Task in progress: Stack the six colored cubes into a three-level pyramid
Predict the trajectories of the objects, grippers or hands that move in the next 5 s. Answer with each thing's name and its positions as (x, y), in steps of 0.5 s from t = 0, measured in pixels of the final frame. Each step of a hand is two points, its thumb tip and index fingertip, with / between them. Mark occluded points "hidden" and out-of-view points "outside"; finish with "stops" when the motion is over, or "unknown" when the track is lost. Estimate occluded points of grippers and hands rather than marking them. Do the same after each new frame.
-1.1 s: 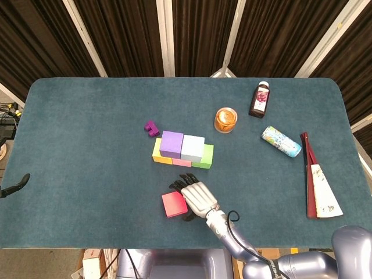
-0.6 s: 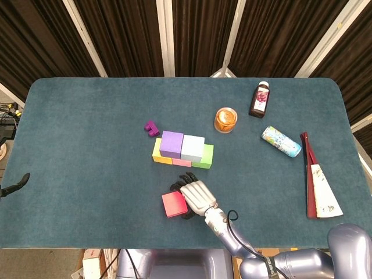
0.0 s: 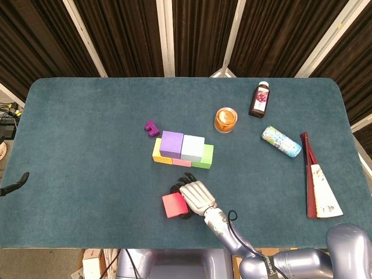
red cube: (175, 205) (177, 205) (210, 197) (258, 172) (244, 142) (196, 132) (181, 131) (181, 133) (180, 135) (177, 137) (176, 137)
left robot hand: (28, 173)/(3, 137) (28, 173)/(3, 137) (30, 174)/(8, 138) (29, 175)/(9, 139) (26, 176)/(8, 139) (24, 174)/(7, 137) (28, 172)/(12, 133) (26, 171)/(5, 133) (24, 169)/(0, 134) stops
right robot hand: (180, 216)/(171, 192) (181, 216)/(173, 192) (215, 211)/(209, 184) (259, 188)/(261, 158) (245, 158)/(246, 127) (197, 145)/(196, 117) (181, 144)/(183, 117) (181, 145)/(183, 118) (180, 146)/(182, 120) (178, 147)/(179, 121) (177, 148)/(178, 122)

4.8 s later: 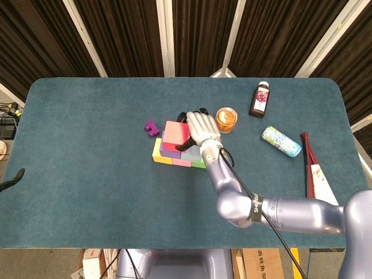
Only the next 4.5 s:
left robot hand: (23, 169)/(0, 134) (23, 169)/(0, 134) (24, 169)/(0, 134) (24, 169)/(0, 134) (23, 169)/(0, 134) (23, 169)/(0, 134) (23, 169)/(0, 133) (25, 169)/(3, 133) (35, 177)/(15, 140) (30, 186)/(10, 149)
right robot hand: (176, 148)/(177, 121) (178, 148)/(180, 122) (181, 148)/(183, 123) (181, 148)/(182, 123) (181, 149)/(181, 122) (182, 151)/(181, 119) (181, 153)/(180, 111) (217, 150)/(220, 101) (281, 166)/(294, 115) (303, 199)/(314, 155)

